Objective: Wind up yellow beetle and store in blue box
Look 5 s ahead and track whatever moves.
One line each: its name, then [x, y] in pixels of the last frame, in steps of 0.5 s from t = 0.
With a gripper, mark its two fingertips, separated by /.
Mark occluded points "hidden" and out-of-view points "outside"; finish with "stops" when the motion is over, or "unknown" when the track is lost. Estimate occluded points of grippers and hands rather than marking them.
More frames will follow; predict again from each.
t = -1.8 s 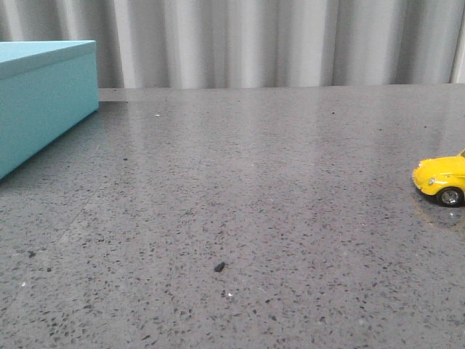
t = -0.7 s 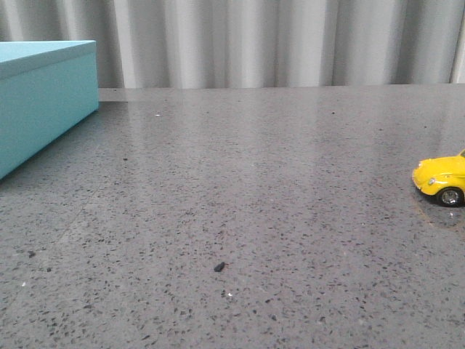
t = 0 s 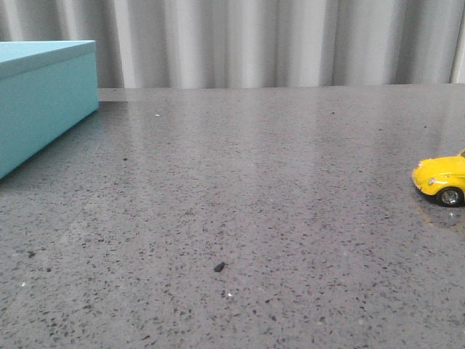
robot's right gripper: outside outside outside outside outside outside outside outside outside [457, 114]/[457, 114] [449, 136]/[449, 136]

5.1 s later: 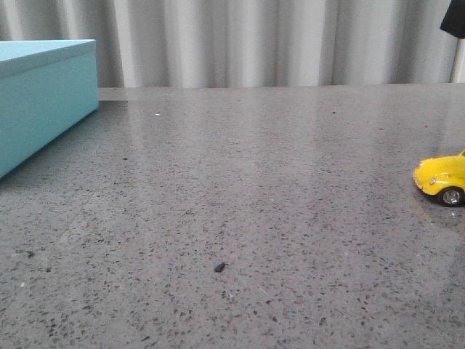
yellow toy beetle car: [442, 180] [442, 180] [441, 179] [445, 179] hidden hidden hidden [235, 165] [101, 159] [68, 157] [68, 157]
robot's right gripper: [448, 137]/[448, 137] [447, 137]/[447, 137] [447, 137]/[447, 137] [445, 143]/[445, 143] outside outside outside outside outside outside outside

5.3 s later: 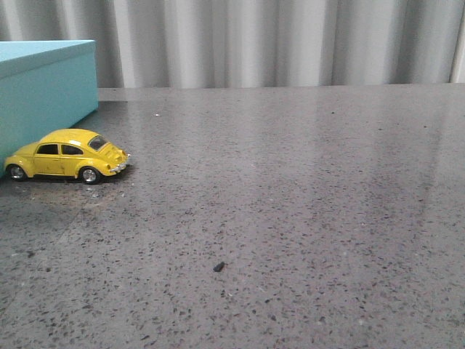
robot's left gripper: outside outside outside outside/[71, 23] [86, 88]/[77, 122] [87, 121]/[75, 155] [92, 138]/[79, 172] [91, 141]/[83, 164] [124, 72]/[121, 91] outside outside

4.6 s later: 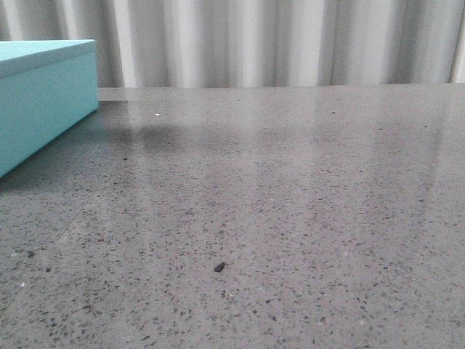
robot's left gripper: outside outside outside outside/[8, 113] outside/[10, 111] outside outside outside outside outside outside

